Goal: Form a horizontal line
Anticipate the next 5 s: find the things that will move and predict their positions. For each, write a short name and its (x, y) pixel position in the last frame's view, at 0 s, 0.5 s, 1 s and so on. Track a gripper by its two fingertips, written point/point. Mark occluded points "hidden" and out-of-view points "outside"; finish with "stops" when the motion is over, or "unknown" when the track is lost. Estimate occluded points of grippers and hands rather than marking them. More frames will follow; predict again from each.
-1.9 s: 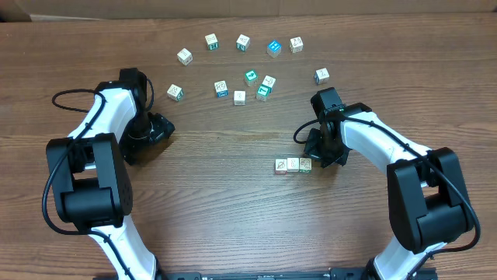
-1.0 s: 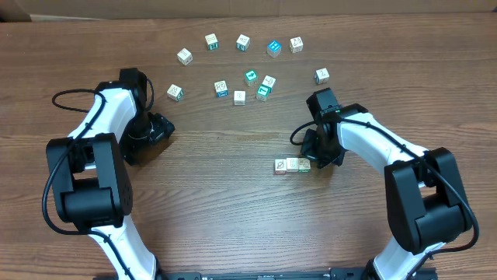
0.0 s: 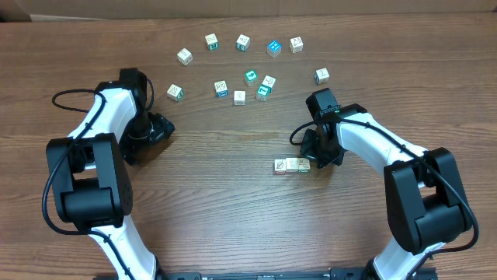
robot's right gripper: (313, 159)/(313, 159) (313, 159)/(313, 159) (313, 159)/(313, 159) (313, 158)/(313, 158) (316, 160)/(316, 160) (322, 174)/(322, 174) (317, 183)/(317, 183) (308, 179)/(308, 179) (313, 182)/(314, 183) (322, 170)/(324, 171) (320, 153)/(327, 157)

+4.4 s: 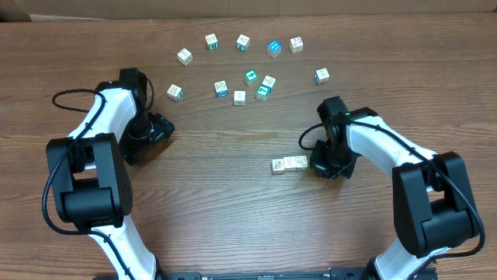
robot's right gripper: (322, 173)/(323, 174) (320, 155)/(326, 158) (317, 144)/(337, 153) (317, 143)/(341, 153) (316, 143)/(344, 155) stops

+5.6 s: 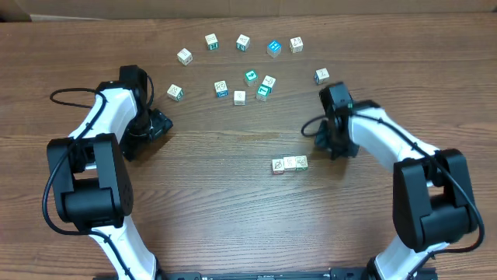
green number 7 cube: (263, 93) (263, 93) (263, 93) (263, 93) (263, 93) (263, 93) (263, 93) (263, 93) hidden hidden (283, 107)
robot's right gripper: (329, 145)/(336, 147) (316, 51)/(334, 57) (269, 73)/(294, 79) (259, 81)/(281, 86) (259, 82)/(280, 88) (258, 87)/(276, 92) (260, 89)/(276, 94) (258, 86)/(276, 91) (266, 95)/(278, 99) (267, 93)/(280, 95) (277, 101)/(285, 102)

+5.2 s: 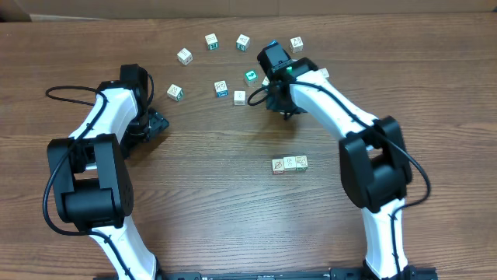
green number 7 cube: (283, 107) (299, 122) (315, 137) (318, 139) stops
robot's right gripper: (285, 105)/(293, 105) (310, 126)/(318, 127) (314, 135)/(323, 136) (328, 133)/(335, 134) (320, 139)/(328, 139) (320, 139)/(327, 140) (319, 137)/(327, 138) (317, 137)/(328, 139) stops

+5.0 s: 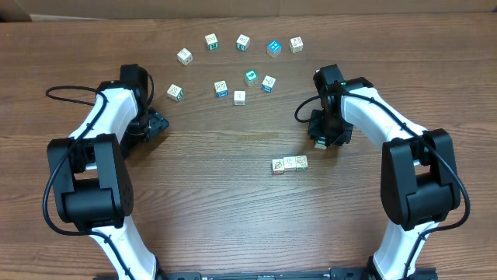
green number 7 cube: (321, 142) (321, 142) (324, 149) (319, 153) stops
robot's right gripper: (317, 138)/(329, 141) (318, 140)/(329, 142) (320, 149)/(330, 150) (313, 154)/(323, 155) (311, 152)/(325, 152) (314, 139)/(327, 141) (320, 137)/(326, 139) stops

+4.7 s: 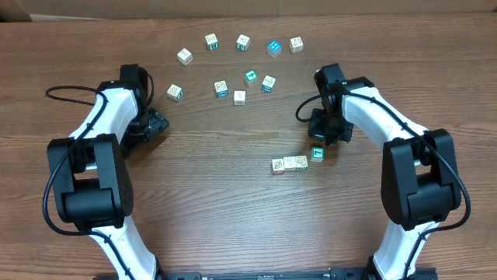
robot's right gripper: (323, 138)/(323, 138) (323, 139)/(323, 139) (323, 138)/(323, 138) (323, 138)/(323, 138) (321, 139)/(321, 139) (318, 146)/(318, 146) (317, 149)/(317, 149) (316, 149)/(316, 149) (316, 147)/(316, 147) (320, 140)/(320, 140) (324, 139)/(324, 139)

